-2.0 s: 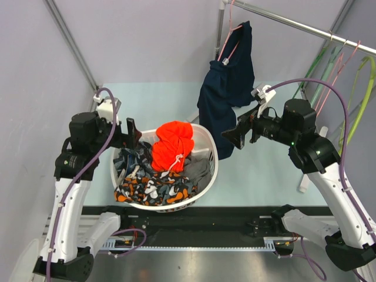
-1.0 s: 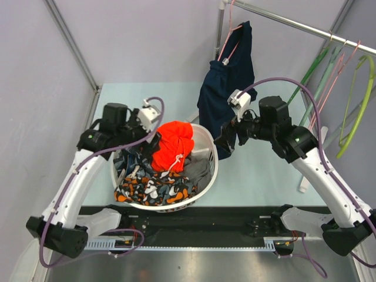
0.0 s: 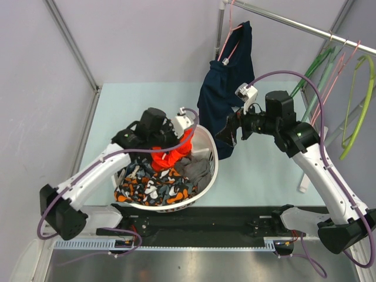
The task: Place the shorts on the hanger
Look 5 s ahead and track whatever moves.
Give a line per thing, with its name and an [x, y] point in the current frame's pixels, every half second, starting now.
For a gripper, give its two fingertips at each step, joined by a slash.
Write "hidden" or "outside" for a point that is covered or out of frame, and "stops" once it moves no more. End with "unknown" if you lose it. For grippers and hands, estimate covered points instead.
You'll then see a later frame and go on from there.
orange shorts: [172, 147] [174, 137] [165, 136] [169, 139] [173, 155] [178, 165] stops
dark green hanger: [313, 68] [312, 70] [308, 77] [307, 80] stops
robot's left gripper: [180, 143]/[180, 143] [166, 114]/[166, 114] [155, 108]/[155, 108] [152, 104]/[152, 104] [140, 151]/[145, 158] [150, 151]/[158, 168] [170, 145]/[178, 153] [179, 154]/[184, 159] [181, 148]/[185, 152] [183, 142]/[190, 149] [180, 142]/[180, 142]
robot's right gripper: [216, 136]/[230, 123] [211, 133]/[222, 115] [191, 140]/[202, 123] [171, 144]/[175, 130] [195, 136]/[195, 136] [213, 166]/[213, 166] [218, 167]/[218, 167] [219, 167]/[219, 167] [220, 163]/[220, 163] [220, 162]/[220, 162] [222, 159]/[222, 159]

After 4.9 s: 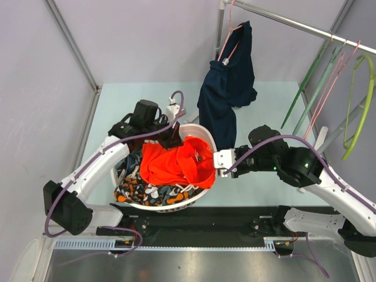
orange shorts: [178, 163] [178, 163] [179, 162] [177, 148] [170, 122] [159, 113] [159, 126] [166, 146] [169, 152] stops
robot's left gripper: [183, 144]/[183, 144] [179, 148]/[181, 150] [180, 155]/[185, 159] [169, 115]/[169, 115] [120, 97]/[120, 97] [106, 101]/[106, 101] [99, 90]/[99, 90] [128, 134]/[128, 134] [136, 145]/[136, 145] [130, 130]/[145, 141] [137, 116]/[153, 130]
robot's right gripper: [221, 160]/[221, 160] [222, 157]/[222, 157] [224, 156]/[224, 156] [225, 145]/[225, 145] [216, 111]/[216, 111] [206, 93]/[206, 93] [215, 80]/[215, 80] [204, 124]/[204, 124] [204, 132]/[204, 131] [208, 152]/[204, 132] [228, 135]/[242, 110]

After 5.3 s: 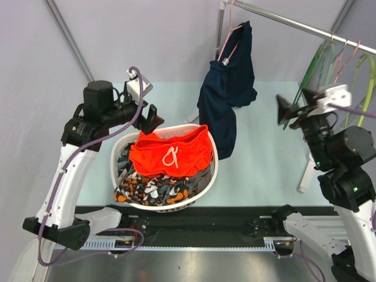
dark green hanger: [308, 79] [308, 79] [307, 80] [306, 79] [305, 66] [281, 86] [244, 120] [215, 134] [191, 141] [181, 139] [175, 137]
robot's left gripper: [148, 104]/[164, 119] [152, 102]/[167, 118] [148, 102]/[164, 118] [148, 103]/[164, 120] [148, 103]/[164, 120] [148, 106]/[165, 122] [134, 121]/[151, 130] [132, 145]/[139, 147] [133, 140]/[139, 142] [137, 135]/[137, 135] [135, 133]/[135, 133]
robot's right gripper: [276, 94]/[300, 87] [297, 77]/[314, 83] [302, 82]/[318, 91] [304, 84]/[310, 87] [306, 73]/[306, 73] [296, 82]/[296, 82] [260, 125]/[260, 125] [219, 139]/[219, 139] [217, 140]/[217, 140] [206, 137]/[206, 137] [198, 135]/[198, 135]

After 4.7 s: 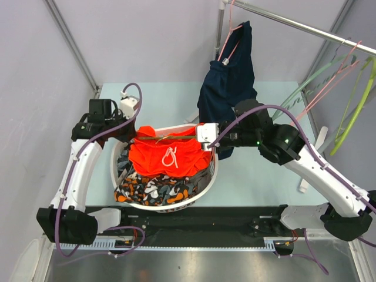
dark green hanger: [177, 137] [174, 136] [170, 131] [173, 132] [174, 131] [174, 131] [174, 134] [177, 149] [178, 161] [179, 162] [174, 145]
robot's left gripper: [136, 135]/[136, 135] [135, 130]/[135, 130] [136, 129]/[136, 129] [141, 130]/[141, 130] [125, 120]/[139, 134] [137, 126]/[141, 141] [147, 138]/[147, 138] [145, 145]/[146, 146] [147, 152]/[147, 154] [147, 152]/[147, 153] [143, 143]/[144, 145]
robot's right gripper: [201, 136]/[201, 136] [194, 135]/[194, 135] [185, 130]/[185, 130] [185, 131]/[185, 131] [185, 127]/[185, 127] [185, 130]/[185, 130] [186, 135]/[186, 125] [201, 114]/[210, 91] [189, 129]/[198, 113] [190, 135]/[197, 122] [206, 123]/[206, 123]

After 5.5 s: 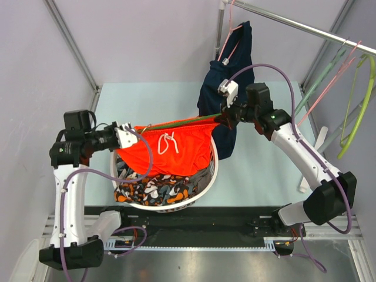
orange shorts: [168, 148] [168, 147] [166, 147] [168, 146] [173, 146] [178, 146] [183, 145] [187, 142] [189, 143] [205, 125] [255, 106]
dark green hanger: [167, 126] [167, 126] [167, 128] [169, 126] [173, 126] [178, 128] [183, 126] [193, 123] [196, 125] [218, 101] [287, 78]
robot's left gripper: [133, 132]/[133, 133] [130, 132]/[130, 134] [133, 131]/[133, 133] [136, 129]/[136, 131] [140, 121]/[140, 123] [146, 125]/[146, 126] [145, 113]/[149, 131] [155, 97]/[160, 117] [180, 96]/[181, 100] [173, 65]/[185, 93] [161, 68]/[176, 97]
robot's right gripper: [216, 119]/[216, 119] [222, 117]/[222, 117] [211, 121]/[211, 121] [206, 122]/[215, 110] [198, 134]/[201, 112] [185, 137]/[185, 123] [192, 128]/[192, 128] [204, 123]/[204, 123] [206, 125]/[206, 125] [222, 109]/[222, 109] [296, 69]/[296, 69]

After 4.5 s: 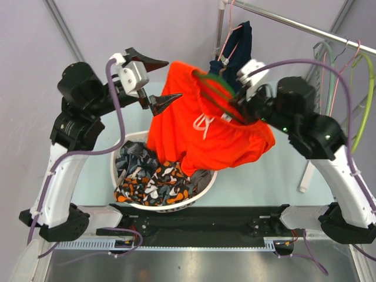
orange shorts: [206, 123] [260, 105] [280, 117] [285, 135] [287, 140] [265, 105] [257, 98] [247, 97] [240, 94] stops
dark green hanger: [220, 99] [294, 76] [310, 85] [309, 104] [304, 106] [276, 59] [268, 48] [251, 45] [243, 42] [248, 45] [247, 45]
robot's left gripper: [170, 64]/[182, 92] [162, 69]/[177, 97] [168, 83]/[181, 109] [171, 97]/[182, 123] [169, 102]/[180, 128] [163, 109]/[175, 134] [162, 111]/[174, 135] [161, 113]/[174, 136] [161, 114]/[174, 136] [149, 107]/[165, 123] [141, 109]/[157, 123]
robot's right gripper: [230, 101]/[230, 101] [303, 72]/[303, 72] [313, 112]/[313, 112] [317, 141]/[317, 141] [307, 109]/[307, 109] [277, 66]/[277, 66] [270, 53]/[270, 53] [249, 53]/[249, 53] [237, 47]/[245, 48] [236, 59]/[262, 57] [251, 108]/[276, 97]

